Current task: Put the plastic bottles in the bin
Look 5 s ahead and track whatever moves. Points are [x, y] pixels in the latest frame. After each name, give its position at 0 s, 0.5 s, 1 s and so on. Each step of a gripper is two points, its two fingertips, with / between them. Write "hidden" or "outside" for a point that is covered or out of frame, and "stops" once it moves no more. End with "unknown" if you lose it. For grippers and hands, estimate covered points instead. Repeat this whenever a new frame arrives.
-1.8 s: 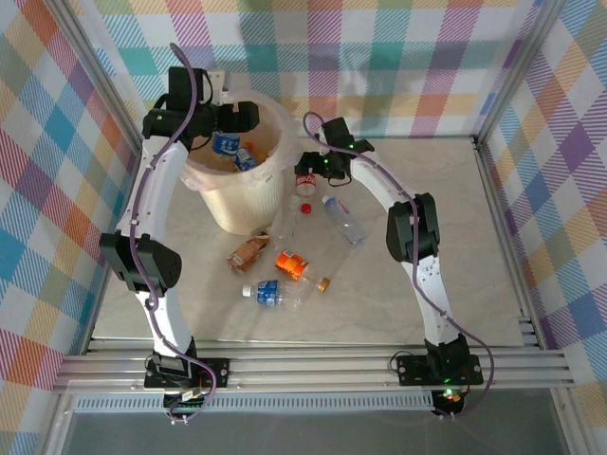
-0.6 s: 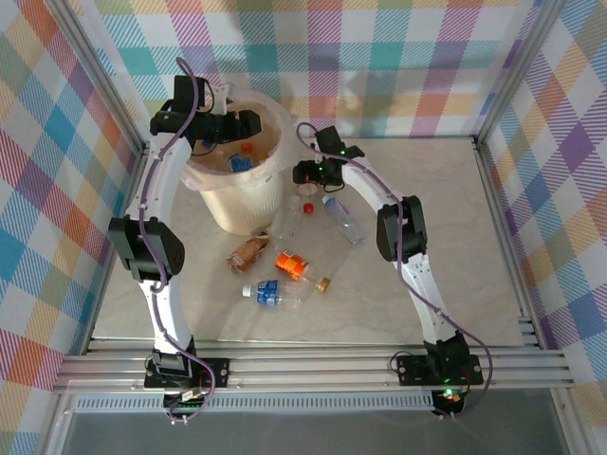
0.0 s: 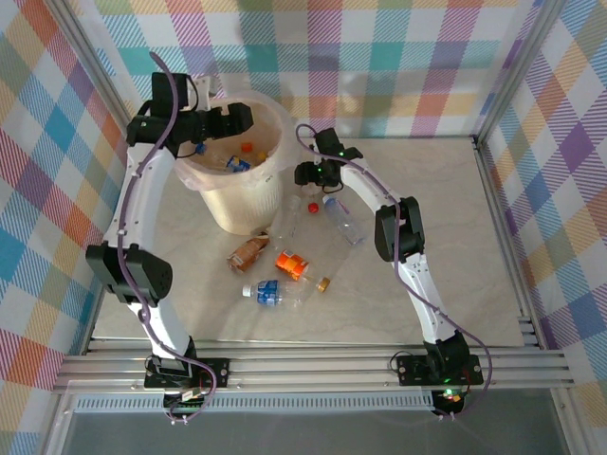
clear bottle with red label and red cap: [309, 176] [309, 173] [323, 150] [345, 159] [352, 173] [344, 174] [334, 173] [317, 162] [243, 94] [209, 94] [211, 116]
robot's left gripper: [220, 124]/[248, 118] [203, 124]/[235, 117] [198, 128]/[229, 120] [251, 141]/[280, 140] [311, 155]/[335, 155] [336, 159]/[357, 160] [337, 157]/[349, 157] [313, 138]/[326, 139] [231, 69]/[247, 69] [199, 67]/[217, 71] [205, 92]/[224, 100]
robot's right gripper: [299, 180]/[318, 181] [299, 175]/[314, 176] [311, 143]/[326, 143] [337, 164]/[353, 163] [346, 182]/[360, 178] [334, 188]/[346, 180] [326, 190]/[341, 181] [322, 194]/[346, 182] [332, 189]/[361, 182] [333, 192]/[363, 189] [334, 193]/[364, 191]

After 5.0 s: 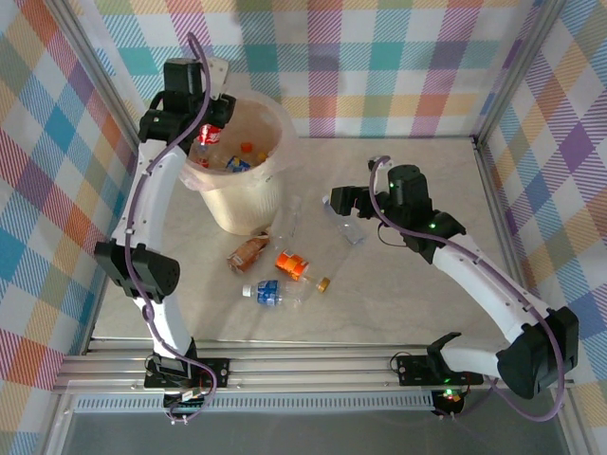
clear bottle with red label and red cap: [211, 116] [217, 126] [216, 135] [211, 141] [206, 147] [202, 150] [200, 151] [197, 151] stops
bluish clear bottle with white cap: [344, 221] [344, 221] [344, 221] [344, 221] [344, 221] [344, 221] [344, 221] [344, 221] [344, 221] [343, 219] [336, 209]
robot's left gripper: [205, 93]/[225, 100] [213, 111]/[240, 124] [225, 113]/[243, 121] [198, 115]/[219, 116] [196, 135]/[215, 132] [190, 138]/[225, 131] [172, 122]/[210, 112] [177, 159]/[212, 148] [178, 171]/[210, 156] [181, 175]/[212, 159] [189, 172]/[220, 159]
robot's right gripper: [334, 193]/[364, 191] [334, 193]/[364, 191] [335, 194]/[366, 193] [335, 194]/[366, 193] [335, 195]/[366, 193] [336, 199]/[368, 198] [345, 219]/[376, 215] [339, 225]/[368, 217] [336, 232]/[362, 225] [342, 234]/[359, 229] [347, 225]/[360, 222]

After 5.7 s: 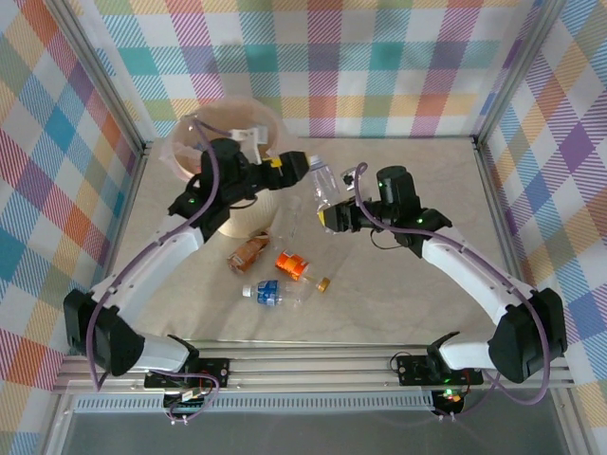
bluish clear bottle with white cap: [326, 194] [321, 193] [309, 180] [267, 126] [231, 124] [218, 136] [227, 142] [249, 142] stops
robot's left gripper: [282, 162]/[308, 158] [311, 170]/[325, 169] [307, 169]/[320, 168] [260, 106]/[278, 107] [205, 88]/[225, 87] [202, 116]/[221, 116] [197, 129]/[226, 129] [194, 142]/[223, 141] [189, 172]/[217, 168] [183, 182]/[219, 175] [170, 181]/[207, 171]
robot's right gripper: [321, 214]/[330, 210] [312, 213]/[320, 208] [308, 214]/[327, 201] [318, 212]/[340, 198] [320, 212]/[343, 199] [321, 214]/[346, 202] [321, 213]/[346, 202] [321, 213]/[348, 203] [322, 213]/[349, 204] [324, 214]/[353, 210] [299, 235]/[332, 234]

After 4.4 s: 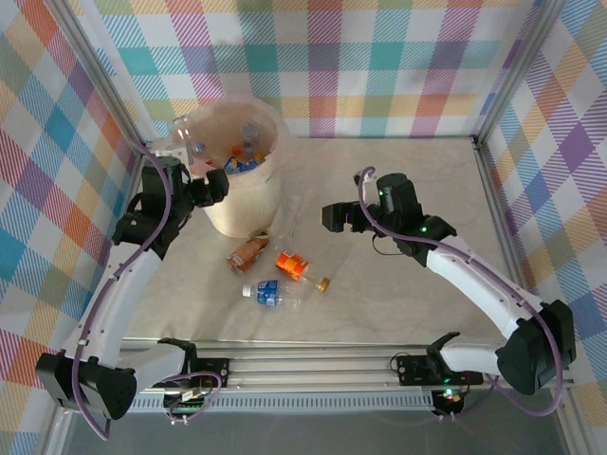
square clear bottle with white label: [285, 220] [285, 220] [285, 220] [285, 220] [285, 220] [292, 214] [302, 207] [315, 197] [327, 188] [322, 177] [312, 166]
robot's left gripper: [185, 181]/[218, 175] [173, 181]/[210, 171] [160, 186]/[197, 173] [159, 187]/[197, 174] [159, 187]/[196, 174] [159, 187]/[196, 174] [158, 187]/[196, 174] [159, 187]/[196, 174] [170, 185]/[204, 173] [219, 174]/[248, 166] [275, 160]/[295, 159]
robot's right gripper: [323, 212]/[352, 208] [309, 234]/[340, 232] [280, 236]/[312, 237] [267, 230]/[298, 232] [269, 231]/[299, 231] [286, 222]/[305, 223] [296, 222]/[320, 222] [302, 223]/[319, 222] [320, 207]/[338, 207] [332, 198]/[348, 197] [319, 192]/[330, 189]

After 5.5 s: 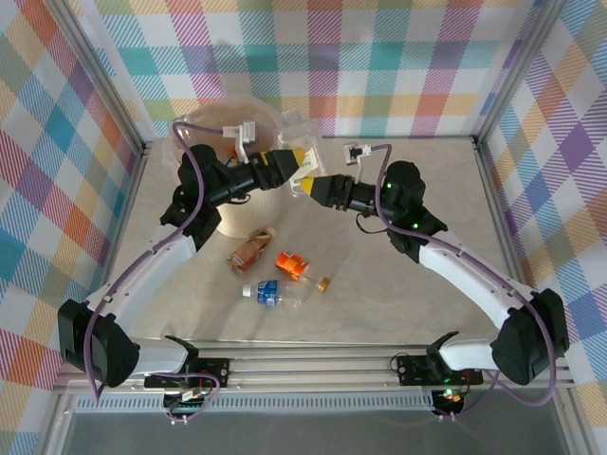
square clear bottle with white label: [303, 155] [301, 151] [300, 147] [234, 100] [213, 110] [214, 122] [227, 136] [234, 140] stops
robot's left gripper: [290, 155]/[304, 154] [295, 149]/[301, 148] [290, 146]/[297, 144] [216, 102]/[233, 99] [196, 104]/[217, 104] [197, 118]/[214, 116] [205, 125]/[228, 121] [200, 124]/[226, 119] [201, 139]/[231, 136] [187, 187]/[220, 178] [186, 199]/[217, 189]
robot's right gripper: [303, 182]/[309, 181] [300, 179]/[304, 179] [302, 180]/[315, 181] [324, 188]/[349, 191] [331, 198]/[359, 201] [333, 199]/[362, 203] [333, 199]/[363, 203] [332, 199]/[362, 203] [319, 227]/[349, 221] [311, 272]/[340, 259] [303, 272]/[331, 259]

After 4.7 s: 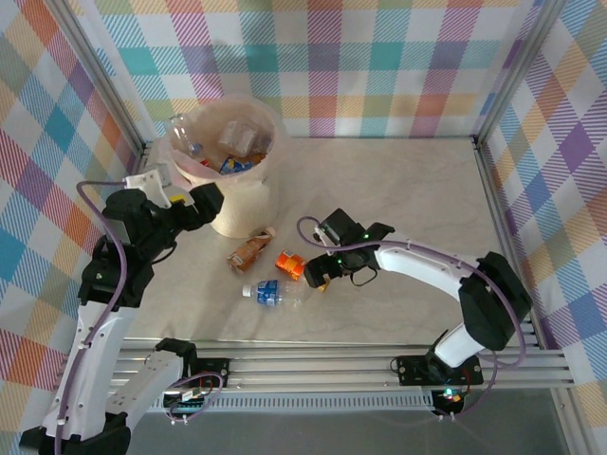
bottle with orange label and gold cap: [300, 269] [300, 269] [302, 268] [311, 264] [327, 261] [335, 244] [339, 219] [338, 208] [335, 205] [323, 188] [305, 163]
robot's left gripper: [185, 196]/[217, 186] [184, 200]/[216, 189] [183, 196]/[214, 186] [183, 196]/[214, 186] [183, 193]/[214, 183] [187, 194]/[217, 183] [243, 189]/[273, 187] [303, 192]/[327, 194] [318, 187]/[336, 189] [324, 184]/[337, 186] [316, 176]/[330, 178]
robot's right gripper: [312, 278]/[340, 265] [296, 269]/[323, 255] [291, 271]/[318, 257] [307, 261]/[332, 251] [323, 271]/[348, 264] [332, 268]/[349, 264] [330, 234]/[347, 229] [326, 224]/[342, 217] [320, 222]/[335, 214] [319, 219]/[334, 211] [312, 221]/[340, 208]

